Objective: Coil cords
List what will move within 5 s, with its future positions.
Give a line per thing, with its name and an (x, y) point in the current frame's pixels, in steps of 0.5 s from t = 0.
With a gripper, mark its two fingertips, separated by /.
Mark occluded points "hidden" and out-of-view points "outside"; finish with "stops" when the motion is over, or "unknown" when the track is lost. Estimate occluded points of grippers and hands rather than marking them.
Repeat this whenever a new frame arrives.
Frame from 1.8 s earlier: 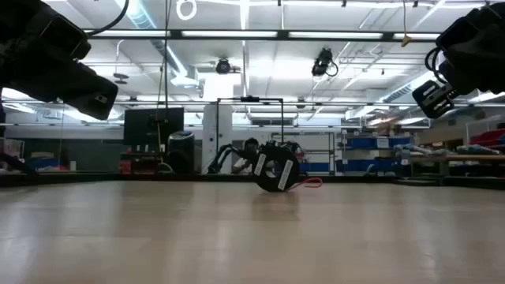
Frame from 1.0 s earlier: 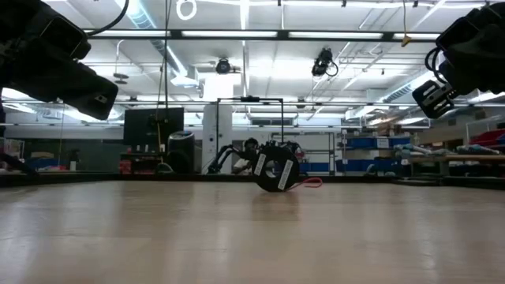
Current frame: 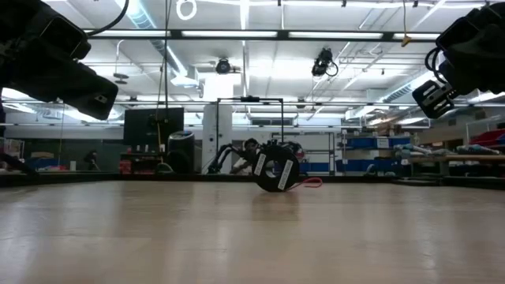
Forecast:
robot's left gripper: (105, 88)/(92, 81) (105, 88)/(92, 80) (105, 88)/(92, 81) (106, 85)/(93, 77) (106, 84)/(93, 77) (113, 66)/(101, 57) (123, 69)/(114, 58) (176, 65)/(173, 58) (237, 100)/(237, 97) (256, 147)/(256, 149) (258, 151)/(257, 153)
robot's right gripper: (451, 53)/(447, 56) (451, 53)/(447, 56) (451, 53)/(447, 56) (451, 53)/(447, 56) (451, 53)/(447, 56) (451, 51)/(447, 54) (423, 42)/(420, 46) (391, 65)/(390, 68) (366, 91)/(365, 93) (359, 111)/(358, 113) (350, 125)/(349, 126)

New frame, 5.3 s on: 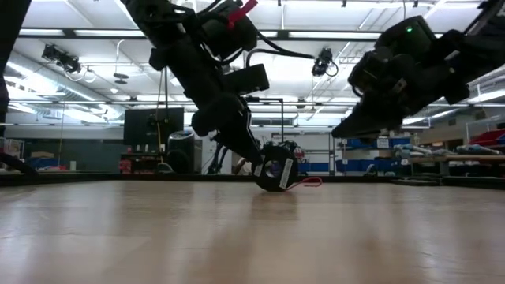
black spool with white labels: (275, 169) (276, 169) (286, 169) (276, 165) (277, 130) (281, 88) (286, 60) (291, 56) (291, 58) (289, 67) (276, 90)
red cord: (298, 180) (299, 180) (302, 185) (294, 183) (292, 151) (293, 111) (293, 86) (294, 83) (296, 84) (299, 88) (294, 95)
robot's left gripper: (260, 162)/(259, 165) (265, 160)/(264, 163) (272, 167)/(272, 167) (261, 167)/(261, 167) (253, 144)/(253, 144) (255, 84)/(255, 84) (269, 61)/(269, 61) (270, 62)/(270, 62) (271, 57)/(271, 57) (268, 60)/(268, 60) (260, 95)/(260, 95)
robot's right gripper: (332, 135)/(331, 136) (320, 166)/(320, 167) (311, 157)/(310, 158) (312, 157)/(312, 158) (318, 162)/(317, 163) (303, 124)/(298, 130) (303, 106)/(296, 114) (297, 102)/(291, 109) (294, 115)/(294, 115) (276, 96)/(276, 96) (275, 83)/(275, 83)

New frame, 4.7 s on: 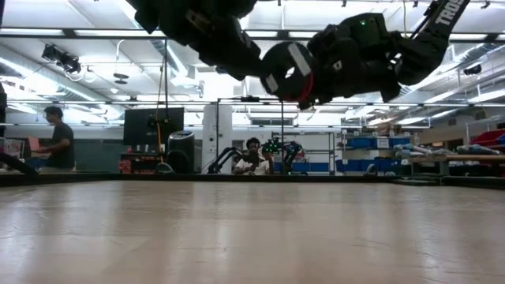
black spool with white labels: (288, 71) (268, 102) (277, 86) (292, 56) (268, 86) (233, 135) (243, 126) (260, 104) (273, 87) (285, 71) (295, 46)
red cord: (300, 89) (291, 99) (292, 99) (296, 82) (290, 82) (285, 105) (301, 148) (308, 156) (316, 146) (320, 143) (299, 123)
robot's left gripper: (268, 74)/(268, 74) (240, 115)/(240, 115) (251, 101)/(251, 101) (278, 47)/(278, 47) (245, 94)/(245, 94) (217, 133)/(217, 133) (228, 122)/(228, 122) (245, 101)/(245, 101) (258, 87)/(258, 87) (262, 83)/(262, 83) (285, 37)/(285, 37)
robot's right gripper: (271, 87)/(270, 87) (294, 84)/(294, 84) (319, 129)/(319, 129) (281, 101)/(281, 101) (279, 62)/(279, 62) (316, 85)/(316, 85) (386, 163)/(385, 166) (334, 120)/(330, 125) (312, 99)/(308, 102) (315, 103)/(314, 103) (285, 111)/(285, 111)

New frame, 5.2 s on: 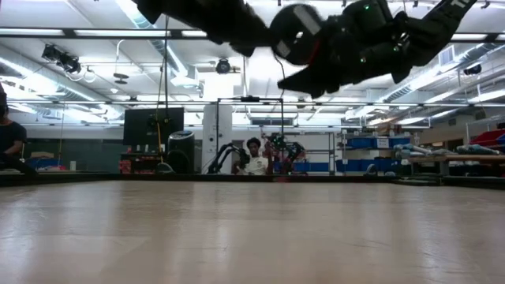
black spool with white labels: (297, 35) (245, 116) (279, 75) (278, 75) (254, 102) (230, 129) (221, 131) (223, 127) (253, 94) (278, 59) (288, 42)
red cord: (286, 110) (295, 114) (326, 138) (331, 138) (320, 120) (309, 103) (328, 100) (343, 113) (364, 143) (372, 148) (368, 145)
robot's left gripper: (277, 43)/(277, 43) (229, 114)/(229, 114) (262, 85)/(262, 85) (284, 34)/(284, 34) (240, 113)/(240, 113) (213, 126)/(213, 126) (200, 127)/(200, 127) (201, 127)/(201, 127) (231, 103)/(231, 103) (264, 63)/(264, 63) (272, 51)/(272, 51)
robot's right gripper: (278, 84)/(278, 84) (305, 80)/(305, 80) (334, 136)/(334, 137) (294, 115)/(294, 115) (293, 53)/(293, 53) (325, 67)/(325, 67) (366, 64)/(366, 64) (388, 36)/(388, 36) (385, 102)/(379, 113) (315, 85)/(311, 96) (297, 89)/(292, 100)

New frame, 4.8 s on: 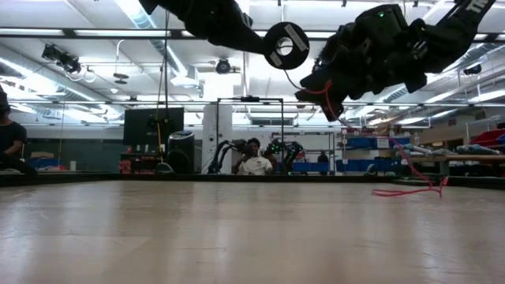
black spool with white labels: (286, 46) (290, 35) (293, 38) (285, 55) (251, 104) (245, 94) (254, 85) (265, 77) (273, 68) (278, 61) (281, 64)
red cord: (370, 144) (366, 147) (364, 144) (365, 144) (359, 154) (346, 170) (362, 179) (378, 185) (381, 181) stops
robot's left gripper: (271, 53)/(271, 53) (276, 44)/(276, 44) (274, 36)/(274, 35) (265, 64)/(265, 64) (233, 102)/(233, 102) (225, 96)/(225, 96) (247, 73)/(247, 73) (245, 83)/(245, 83) (249, 80)/(249, 80) (262, 66)/(262, 66) (262, 64)/(262, 65)
robot's right gripper: (300, 85)/(296, 96) (294, 96)/(293, 97) (276, 70)/(276, 71) (266, 40)/(266, 40) (305, 44)/(305, 44) (327, 57)/(325, 59) (317, 56)/(314, 60) (308, 63)/(305, 66) (295, 58)/(292, 60) (294, 61)/(292, 61) (293, 65)/(293, 65)

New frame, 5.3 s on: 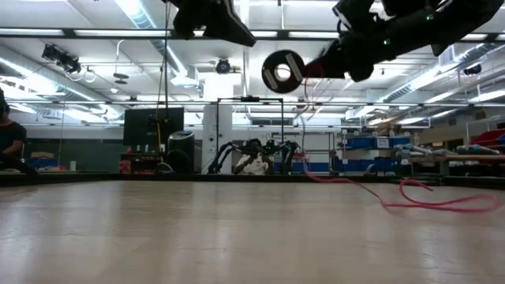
black spool with white labels: (284, 71) (284, 63) (284, 55) (283, 51) (282, 48) (282, 46) (283, 50) (289, 72) (295, 76) (302, 76) (313, 84)
red cord: (373, 181) (366, 178) (358, 176) (356, 175) (356, 174) (355, 174) (354, 172) (319, 153) (307, 134) (306, 138) (293, 152)
robot's left gripper: (254, 44)/(254, 46) (251, 70)/(252, 70) (251, 82)/(254, 81) (251, 94)/(257, 90) (246, 100)/(250, 100) (249, 98)/(251, 99) (253, 96)/(253, 96) (233, 58)/(233, 58) (257, 7)/(257, 7) (273, 63)/(273, 63) (212, 95)/(212, 95)
robot's right gripper: (296, 74)/(296, 74) (298, 68)/(298, 68) (297, 60)/(297, 60) (296, 54)/(296, 54) (295, 53)/(295, 53) (295, 53)/(295, 53) (295, 53)/(295, 53) (299, 71)/(299, 71) (311, 88)/(311, 88) (303, 58)/(303, 58) (322, 73)/(322, 73)

